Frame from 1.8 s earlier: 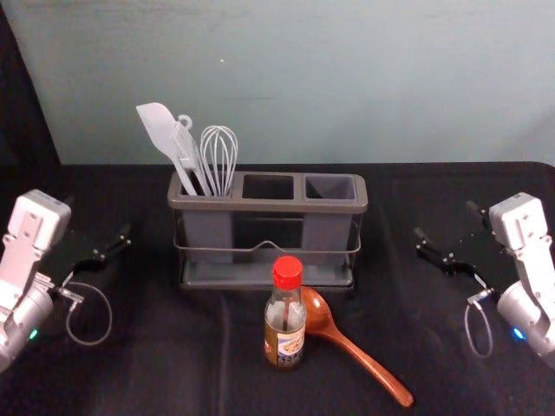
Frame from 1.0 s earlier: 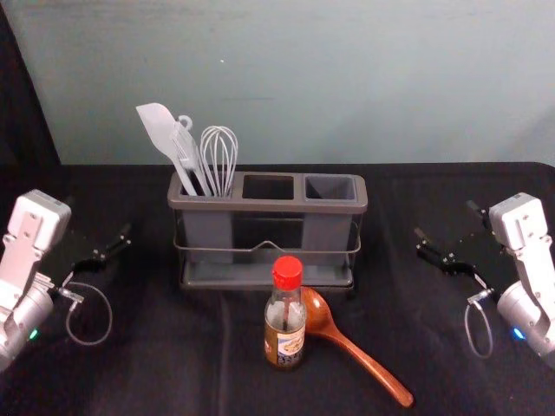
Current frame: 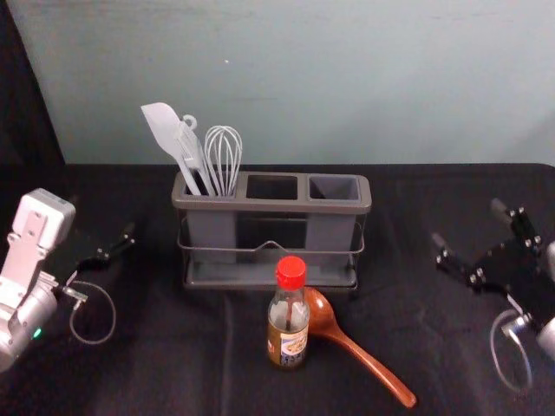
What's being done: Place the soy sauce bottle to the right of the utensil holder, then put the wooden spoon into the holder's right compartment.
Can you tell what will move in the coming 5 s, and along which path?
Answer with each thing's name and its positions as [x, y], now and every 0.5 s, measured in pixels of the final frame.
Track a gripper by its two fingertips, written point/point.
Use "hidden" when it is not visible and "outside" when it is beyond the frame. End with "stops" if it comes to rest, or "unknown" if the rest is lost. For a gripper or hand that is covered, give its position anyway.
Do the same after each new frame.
robot's right gripper: [435, 239]/[491, 205] [397, 298]/[439, 252] [313, 317]/[341, 263] [286, 310]/[310, 254] [273, 298]/[297, 245] [273, 298]/[297, 245] [274, 298]/[298, 245] [274, 298]/[298, 245] [276, 290]/[293, 251] [281, 281]/[290, 260] [282, 276]/[292, 255]

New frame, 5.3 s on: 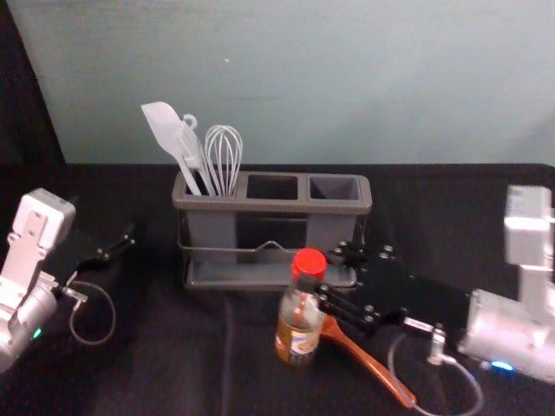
soy sauce bottle with red cap: [301, 309] [401, 278] [436, 233] [408, 206] [389, 203] [380, 212] [380, 213] [382, 209] [384, 209] [387, 218] [391, 222]
robot's right gripper: [297, 277]/[307, 252] [430, 263]/[444, 242] [444, 191]/[462, 179] [413, 158]/[431, 149] [389, 158]/[406, 150] [380, 171]/[396, 162] [379, 174]/[396, 164] [383, 171]/[400, 161] [384, 169]/[401, 159] [389, 178]/[406, 169] [389, 181]/[406, 172]

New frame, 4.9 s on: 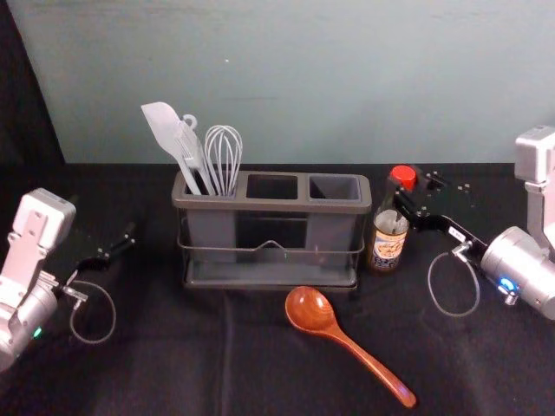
robot's right gripper: [389, 181]/[406, 172] [388, 182]/[405, 173] [388, 183]/[405, 173] [383, 186]/[408, 172] [375, 191]/[418, 167] [376, 188]/[420, 164] [408, 171]/[455, 144] [373, 244]/[408, 200] [330, 340]/[362, 298] [312, 344]/[342, 303] [299, 329]/[329, 289]

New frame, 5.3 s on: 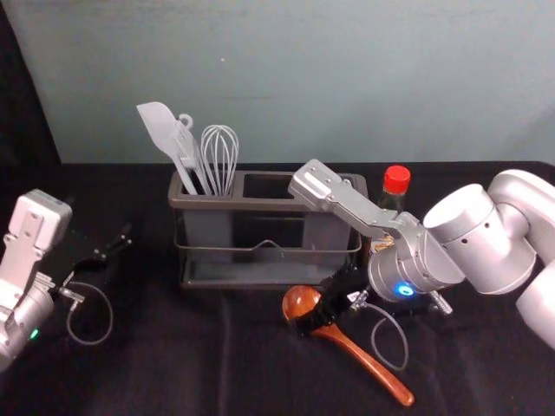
wooden spoon: [341, 340] [341, 340] [341, 340] [341, 340] [341, 340] [341, 340] [341, 340] [341, 340] [341, 314] [342, 248] [338, 165]
robot's right gripper: [295, 327]/[325, 288] [288, 331]/[318, 291] [292, 330]/[321, 291] [293, 336]/[322, 296] [291, 336]/[320, 296] [291, 336]/[320, 296] [291, 335]/[320, 296] [293, 332]/[317, 299] [291, 316]/[316, 280] [297, 232]/[331, 193] [297, 142]/[339, 100]

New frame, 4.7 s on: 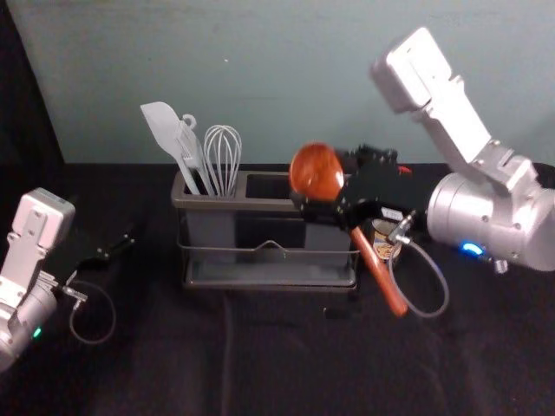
wooden spoon: [343, 215] [335, 131] [312, 86] [298, 94] [312, 119] [321, 148] [327, 178] [328, 190] [325, 189] stops
robot's right gripper: [296, 199]/[333, 159] [291, 110]/[333, 70] [269, 68]/[309, 30] [257, 76]/[294, 42] [266, 103]/[300, 66] [307, 134]/[341, 93] [313, 187]/[342, 150] [314, 195]/[343, 160] [313, 195]/[343, 159] [311, 198]/[346, 156] [314, 194]/[354, 148]

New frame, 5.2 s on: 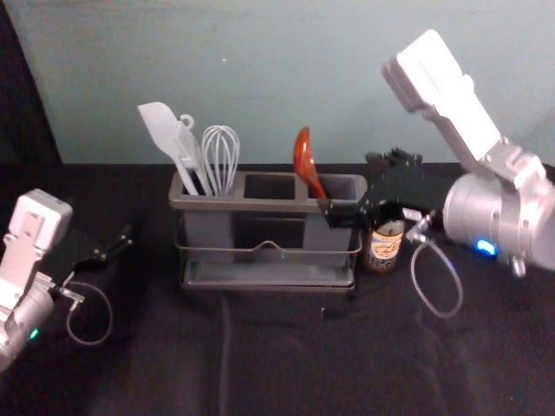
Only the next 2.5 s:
robot's right gripper: [324, 203]/[369, 159] [381, 241]/[439, 205] [389, 264]/[451, 236] stops

